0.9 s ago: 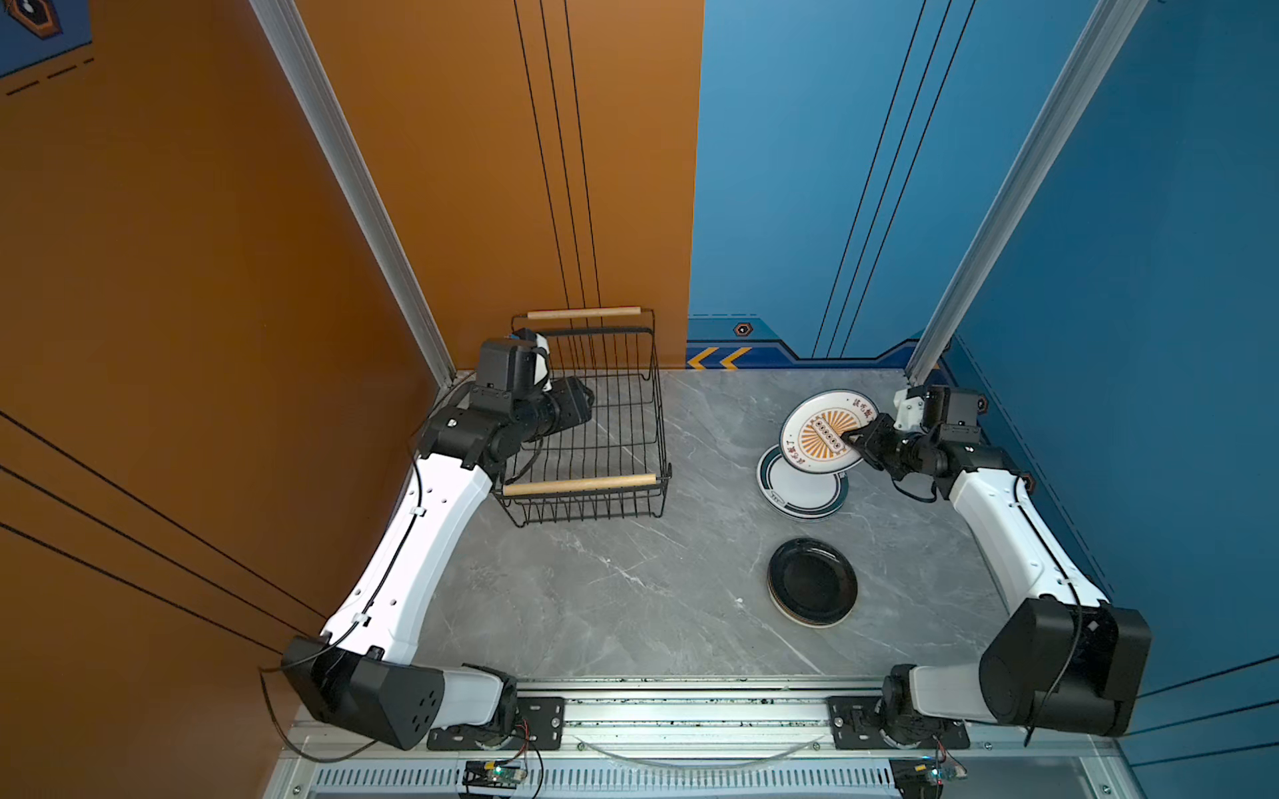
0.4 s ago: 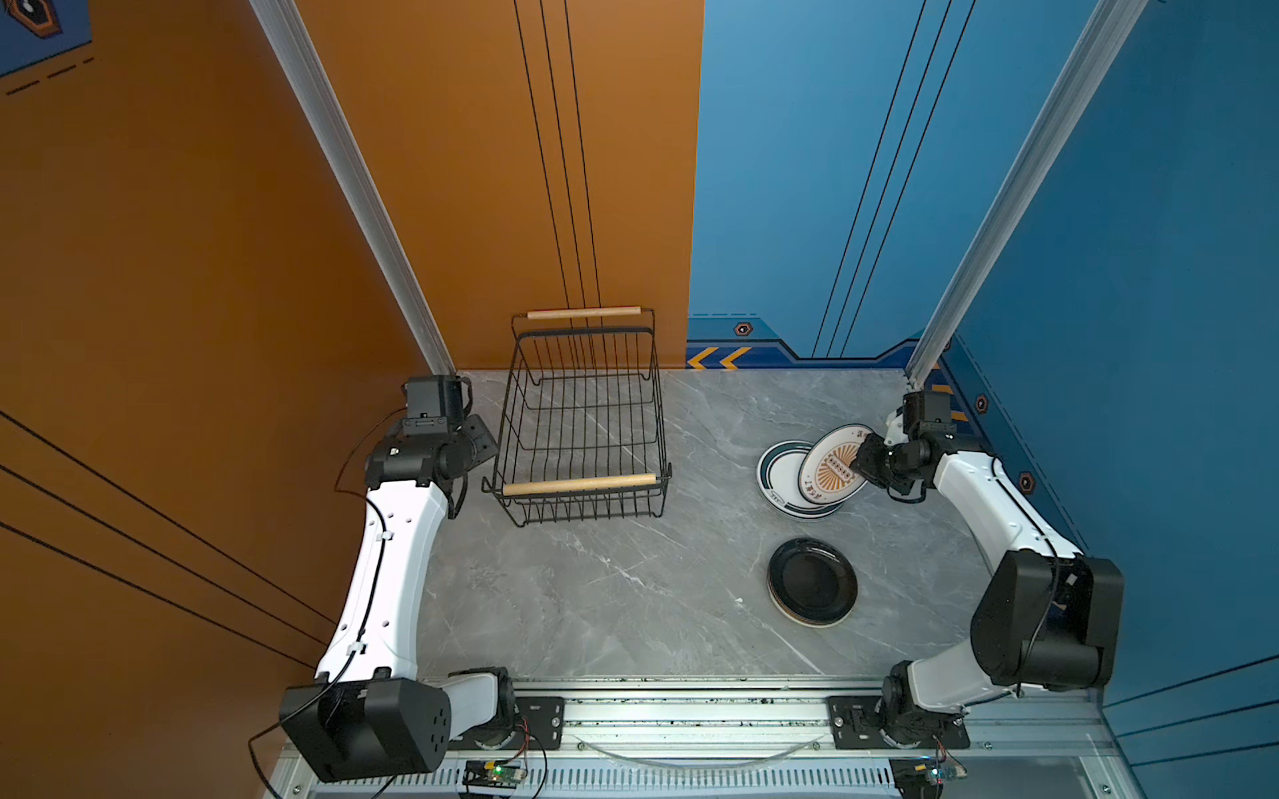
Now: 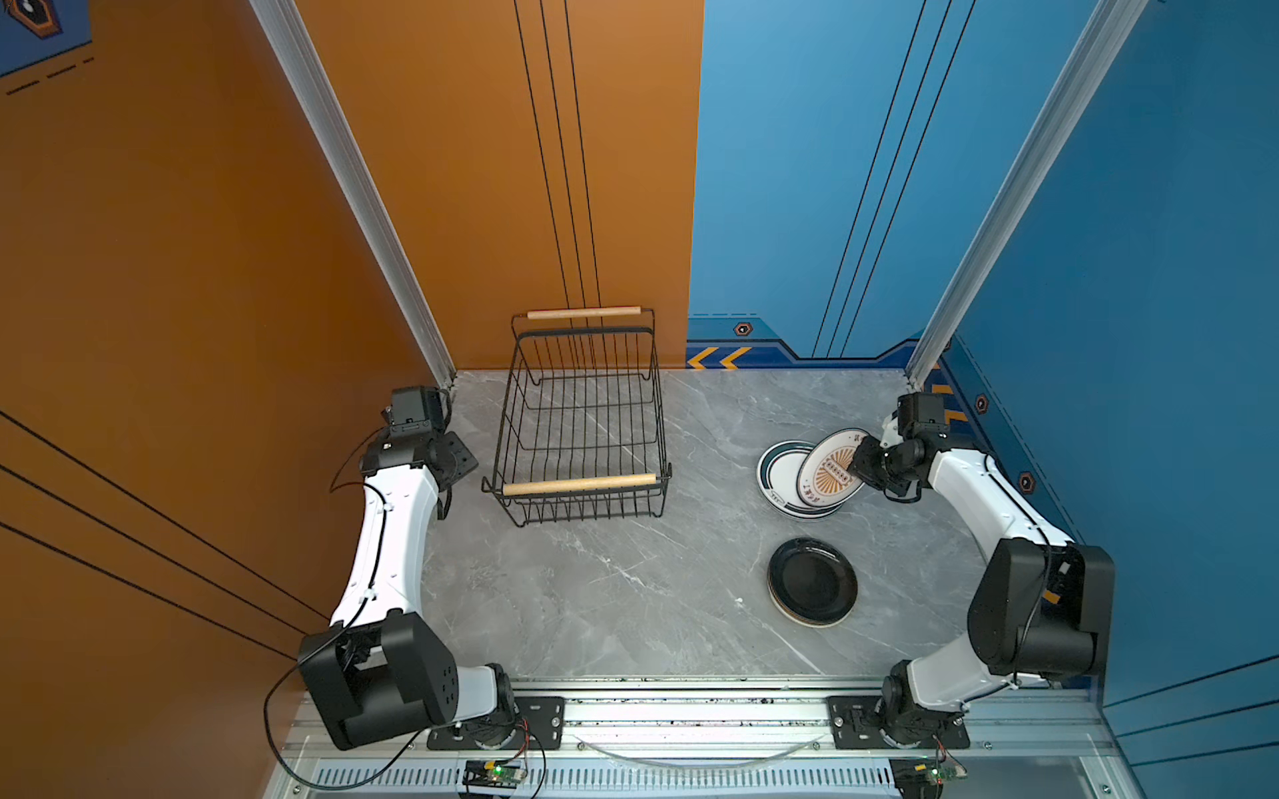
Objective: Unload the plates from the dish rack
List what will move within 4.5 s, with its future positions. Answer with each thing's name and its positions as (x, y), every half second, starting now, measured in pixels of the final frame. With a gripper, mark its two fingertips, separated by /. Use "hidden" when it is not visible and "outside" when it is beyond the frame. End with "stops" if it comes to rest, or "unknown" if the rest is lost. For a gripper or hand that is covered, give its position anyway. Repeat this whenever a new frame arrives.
white plate with orange pattern: (833, 467) (825, 467) (817, 475) (804, 477) stops
black wire dish rack with wooden handles: (582, 421) (582, 421) (582, 421) (582, 421) (586, 421) (591, 421) (604, 423) (616, 425) (622, 427) (626, 427)
robot's left gripper: (431, 481)/(459, 461) (430, 489)/(455, 470) (436, 489)/(459, 471) (438, 489)/(460, 471) (444, 486)/(468, 467) (461, 488)/(488, 470) (473, 489)/(517, 468) (483, 482)/(531, 472) (502, 486)/(550, 484) (502, 482)/(550, 480)
robot's right gripper: (852, 470)/(855, 472) (844, 469)/(848, 473) (837, 482)/(849, 491) (828, 485)/(850, 499) (824, 485)/(857, 503) (824, 471)/(867, 494) (840, 454)/(885, 476) (853, 462)/(905, 479) (841, 474)/(892, 484) (831, 475)/(882, 482)

